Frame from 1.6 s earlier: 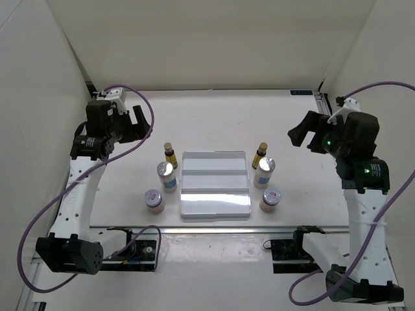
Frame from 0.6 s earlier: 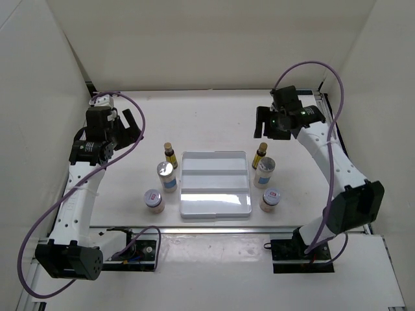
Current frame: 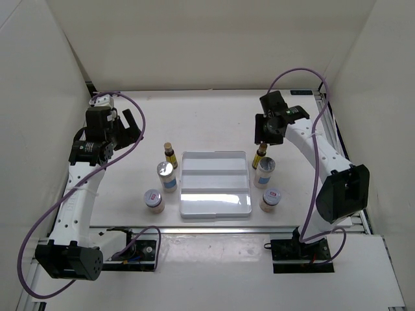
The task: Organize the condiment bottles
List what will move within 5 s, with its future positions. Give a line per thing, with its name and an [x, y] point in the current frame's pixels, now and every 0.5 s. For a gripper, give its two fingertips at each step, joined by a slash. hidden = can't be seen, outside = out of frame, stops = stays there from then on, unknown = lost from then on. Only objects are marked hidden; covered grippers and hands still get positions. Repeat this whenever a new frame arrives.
small yellow-label bottle: [259, 156] [250, 151] [242, 146] [237, 151] stops
small yellow-label bottle: [171, 155] [171, 155] [171, 155] [171, 155] [171, 155] [171, 155] [171, 155] [171, 155] [169, 155] [189, 140] [196, 155]
robot's left gripper: [119, 141]/[140, 133] [119, 141]/[140, 133] [119, 141]/[140, 133] [119, 141]/[140, 133] [121, 141]/[141, 134] [140, 141]/[154, 137] [156, 144]/[170, 142] [161, 147]/[174, 146] [162, 144]/[170, 143] [186, 133]/[194, 134] [192, 145]/[200, 146]
robot's right gripper: [258, 143]/[270, 144] [261, 146]/[267, 147] [242, 141]/[249, 139] [232, 148]/[239, 146] [231, 148]/[253, 145] [254, 127]/[281, 127] [263, 151]/[290, 150] [265, 153]/[292, 152] [270, 156]/[297, 156] [275, 161]/[302, 160] [277, 165]/[304, 165]

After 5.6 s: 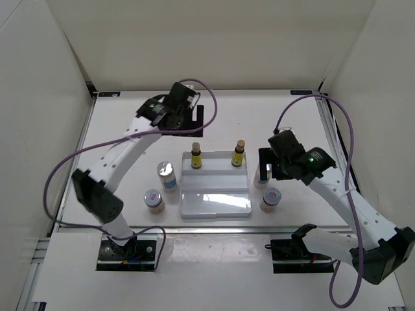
silver-lid blue-label shaker: [264, 172] [264, 172] [261, 162] [248, 167] [239, 173] stops
silver-lid blue-label shaker: [167, 177] [167, 177] [167, 177] [167, 177] [167, 177] [167, 177] [167, 177] [167, 177] [167, 176] [167, 174] [184, 170]
robot's left gripper: [176, 133]/[199, 134] [153, 153]/[176, 154] [153, 155]/[175, 156] [151, 155]/[174, 155] [150, 155]/[173, 155] [151, 155]/[173, 155] [155, 156]/[174, 157] [160, 164]/[177, 165] [159, 169]/[175, 169] [157, 167]/[173, 167] [177, 160]/[192, 160]
robot's right gripper: [264, 174]/[290, 173] [255, 169]/[278, 169] [259, 162]/[275, 161] [241, 160]/[256, 157] [236, 171]/[250, 168] [237, 169]/[252, 167] [233, 163]/[256, 159] [249, 158]/[274, 157] [249, 166]/[273, 164] [251, 169]/[275, 167] [252, 171]/[276, 170]

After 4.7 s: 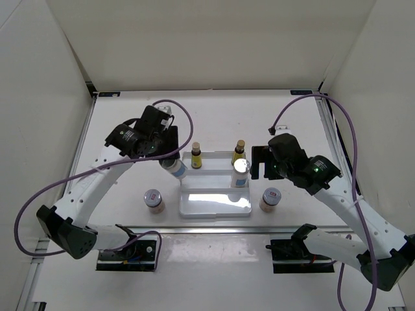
silver-lid blue-label shaker: [173, 166] [189, 172] [192, 172] stops
short spice jar: [270, 200] [270, 200] [270, 200] [270, 200] [270, 200] [268, 200] [270, 195] [251, 200] [243, 201] [240, 201] [239, 200]
robot's left gripper: [163, 157]/[179, 156] [180, 162]/[195, 163] [182, 161]/[197, 162] [178, 160]/[199, 161] [138, 153]/[163, 150] [130, 159]/[155, 155] [124, 159]/[148, 153] [129, 158]/[154, 153] [133, 158]/[157, 153] [138, 166]/[162, 162] [144, 200]/[165, 192]
robot's right gripper: [251, 170]/[276, 169] [254, 173]/[279, 171] [258, 179]/[283, 178] [262, 193]/[287, 197] [262, 196]/[286, 204] [262, 194]/[278, 200] [267, 189]/[282, 197] [247, 193]/[261, 199] [238, 197]/[253, 200] [234, 183]/[256, 188] [243, 182]/[265, 188]

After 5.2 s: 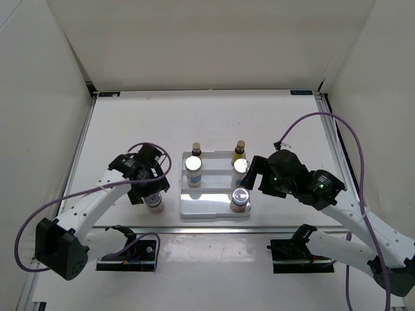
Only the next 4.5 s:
short spice jar: [154, 201] [155, 197] [171, 194] [185, 196] [191, 196] stops
robot's left gripper: [143, 201]/[164, 191] [146, 202]/[162, 194] [160, 191]/[177, 186] [179, 194]/[196, 193] [184, 194]/[200, 193] [183, 186]/[205, 185] [136, 154]/[163, 153] [121, 159]/[145, 157] [107, 156]/[133, 150] [91, 162]/[117, 151]
robot's right gripper: [242, 183]/[264, 188] [243, 184]/[265, 189] [243, 184]/[266, 189] [246, 187]/[269, 192] [248, 189]/[271, 193] [251, 187]/[275, 189] [275, 178]/[303, 179] [282, 181]/[310, 179] [286, 180]/[315, 180] [286, 180]/[314, 179]

